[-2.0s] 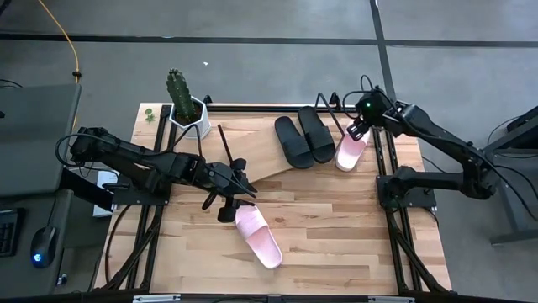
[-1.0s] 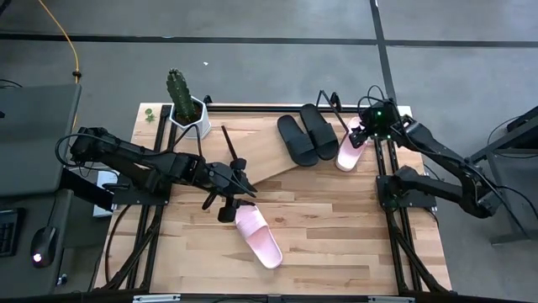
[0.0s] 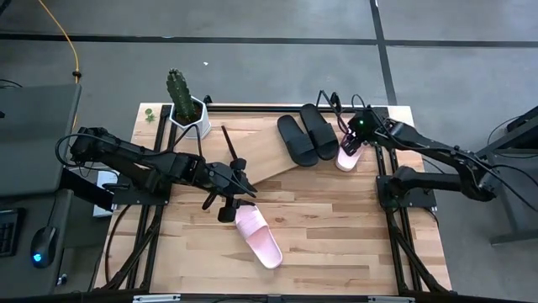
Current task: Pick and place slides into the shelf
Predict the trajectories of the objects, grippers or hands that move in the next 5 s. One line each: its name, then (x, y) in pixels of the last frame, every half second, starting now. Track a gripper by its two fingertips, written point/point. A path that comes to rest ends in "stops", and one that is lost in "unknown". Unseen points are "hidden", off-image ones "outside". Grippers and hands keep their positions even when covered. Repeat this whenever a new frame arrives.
robot's right gripper: (348, 137)/(355, 130) (346, 139)/(353, 132) (348, 138)/(355, 131) (348, 138)/(355, 131) (351, 134)/(358, 127) (357, 128)/(365, 121) (375, 116)/(383, 110) (374, 119)/(382, 113) (375, 119)/(383, 114) (373, 95)/(380, 90) (356, 94)/(362, 88)

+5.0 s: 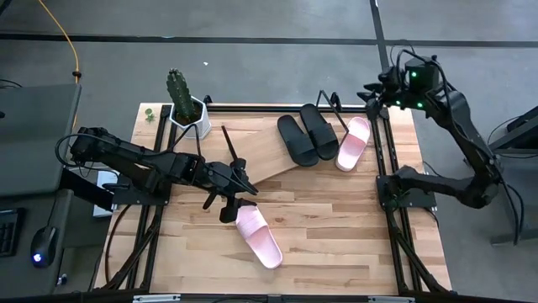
robot's right gripper: (356, 94)/(362, 88) (357, 69)/(364, 64) (360, 76)/(368, 73) (364, 89)/(371, 87) (362, 96)/(369, 94) (358, 99)/(365, 98) (360, 105)/(368, 104) (361, 106)/(368, 105) (360, 95)/(368, 92) (371, 105)/(379, 99) (365, 129)/(372, 123)

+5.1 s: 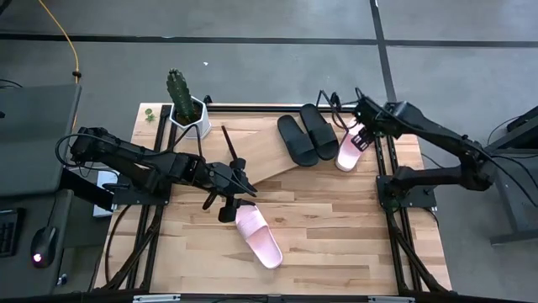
robot's right gripper: (366, 132)/(373, 126) (360, 141)/(366, 135) (353, 148)/(357, 140) (352, 148)/(357, 140) (354, 147)/(359, 141) (357, 145)/(362, 138) (360, 139)/(366, 133) (367, 138)/(374, 132) (363, 144)/(369, 138) stops

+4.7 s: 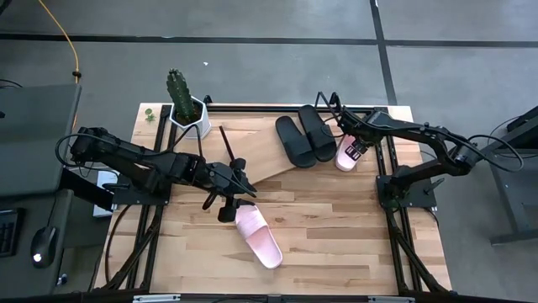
pink slide sandal: (352, 144) (352, 144) (352, 143) (351, 143) (352, 142) (353, 142) (354, 140) (355, 136) (360, 126) (361, 113) (352, 109)
robot's left gripper: (256, 193)/(254, 203) (257, 192)/(255, 203) (257, 192)/(255, 203) (257, 192)/(255, 203) (257, 192)/(256, 203) (257, 192)/(256, 203) (257, 192)/(255, 203) (257, 192)/(255, 203) (257, 192)/(255, 203) (257, 189)/(256, 200) (251, 171)/(251, 183)
robot's right gripper: (363, 145)/(368, 139) (363, 144)/(369, 139) (361, 144)/(367, 139) (358, 139)/(364, 134) (360, 136)/(362, 135) (364, 136)/(364, 136) (364, 131)/(364, 131) (365, 127)/(365, 127) (370, 117)/(370, 117) (372, 102)/(372, 102) (361, 95)/(361, 95)

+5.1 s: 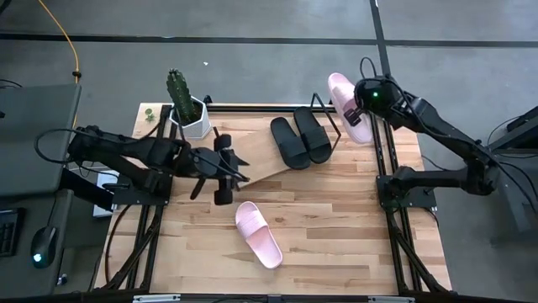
pink slide sandal: (350, 109) (333, 114) (322, 118) (316, 121) (302, 127) (291, 135) (284, 140) (274, 145) (266, 150) stops
robot's left gripper: (249, 166)/(249, 178) (242, 156)/(243, 168) (232, 147)/(234, 160) (229, 145)/(231, 157) stops
robot's right gripper: (357, 94)/(357, 94) (338, 99)/(338, 99) (326, 103)/(326, 103) (323, 104)/(323, 104) (306, 109)/(306, 109) (297, 117)/(297, 117) (288, 123)/(288, 123) (279, 129)/(279, 129) (268, 134)/(268, 134) (269, 133)/(269, 133) (270, 130)/(270, 130)

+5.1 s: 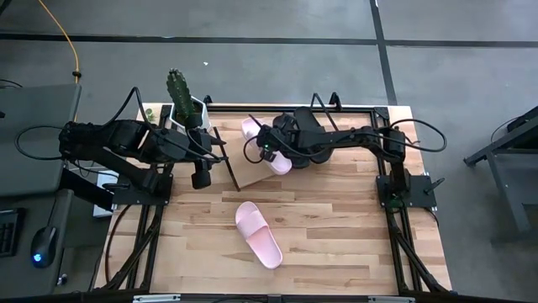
robot's left gripper: (226, 144)/(228, 156) (226, 144)/(228, 156) (226, 144)/(228, 156) (226, 147)/(228, 160) (226, 147)/(228, 160) (226, 147)/(228, 160) (226, 147)/(228, 160) (224, 150)/(225, 162) (222, 155)/(222, 167) stops
robot's right gripper: (270, 129)/(270, 129) (272, 130)/(272, 130) (277, 133)/(277, 133) (279, 136)/(279, 136) (280, 139)/(282, 134) (279, 142)/(281, 135) (278, 139)/(281, 132) (284, 147)/(286, 140) (279, 164)/(280, 156) (271, 188)/(272, 180) (262, 213)/(263, 204)

